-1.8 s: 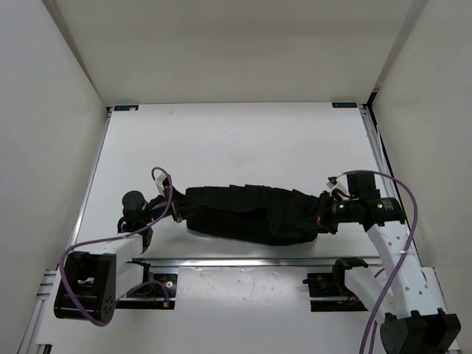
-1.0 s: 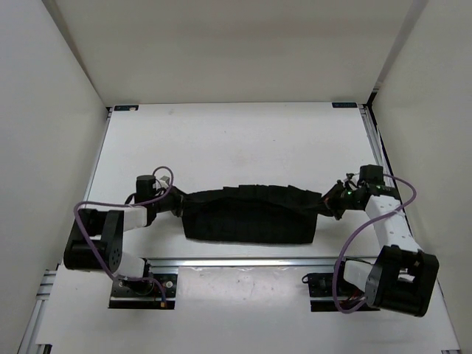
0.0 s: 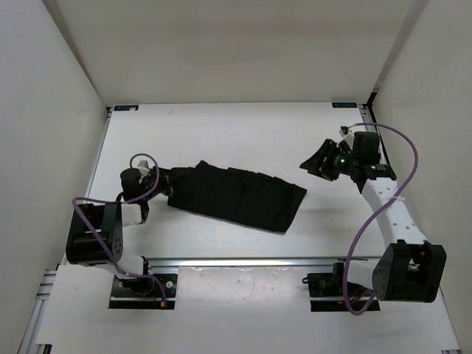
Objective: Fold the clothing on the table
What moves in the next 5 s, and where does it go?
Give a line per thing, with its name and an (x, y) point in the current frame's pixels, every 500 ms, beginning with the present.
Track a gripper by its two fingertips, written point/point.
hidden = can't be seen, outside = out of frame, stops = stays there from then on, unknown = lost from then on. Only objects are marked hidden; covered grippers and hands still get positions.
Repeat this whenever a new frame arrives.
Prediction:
robot's left gripper: (189, 175)/(189, 171) (178, 165)/(180, 162) (181, 199)/(185, 196) (177, 180)/(182, 177) (174, 188)/(180, 185) (179, 194)/(185, 192) (183, 194)/(183, 194) (186, 200)/(186, 200) (186, 195)/(186, 195) (184, 203)/(184, 203) (172, 208)/(172, 208)
robot's right gripper: (301, 165)/(308, 170) (292, 180)/(300, 185) (285, 188)/(292, 192) (290, 193)/(297, 197) (291, 194)/(299, 198) (292, 195)/(300, 199) (296, 196)/(299, 197) (297, 197)/(297, 197) (296, 199)/(296, 199) stops

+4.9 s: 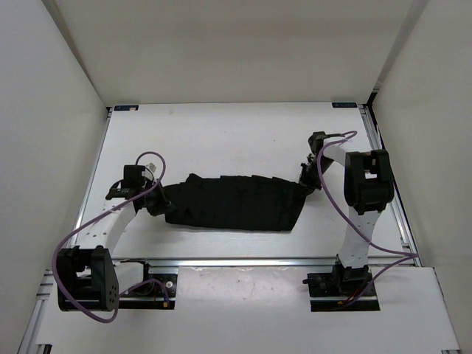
black pleated skirt: (235, 203) (231, 202) (232, 200) (234, 199) (236, 197) (239, 197) (244, 198) (248, 200) (253, 201) (251, 195) (243, 190)
robot's left gripper: (175, 208)/(175, 208) (168, 210)/(172, 208) (161, 188)/(167, 183) (154, 218)/(161, 213) (166, 212)/(172, 207) (185, 203)/(191, 199) (193, 204)/(199, 200) (190, 203)/(195, 199) (193, 204)/(199, 200) (212, 210)/(218, 207) (212, 208)/(218, 205)
robot's right gripper: (298, 200)/(298, 200) (300, 201)/(300, 201) (297, 177)/(312, 184) (299, 203)/(313, 214) (281, 191)/(293, 201) (269, 189)/(275, 195) (284, 191)/(291, 198) (295, 194)/(303, 202) (294, 208)/(294, 208) (297, 176)/(297, 176) (241, 177)/(241, 177)

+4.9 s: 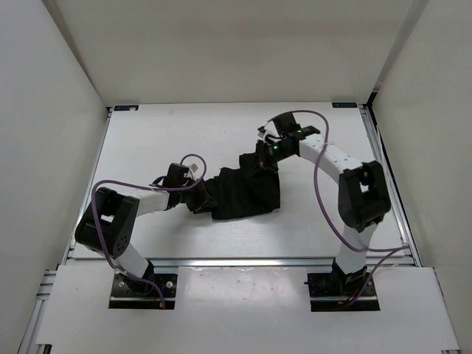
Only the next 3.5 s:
black pleated skirt: (244, 190) (237, 188) (233, 187) stops
robot's left gripper: (213, 209)/(219, 205) (208, 207)/(213, 203) (183, 195)/(187, 190) (223, 174)/(223, 174) (212, 207)/(212, 207) (212, 207)/(212, 207) (203, 201)/(203, 201) (189, 186)/(194, 181)
robot's right gripper: (246, 178)/(246, 178) (218, 178)/(218, 178) (227, 164)/(229, 167) (244, 179)/(244, 179) (240, 182)/(240, 182) (238, 188)/(238, 188) (246, 195)/(246, 195) (276, 167)/(279, 169)

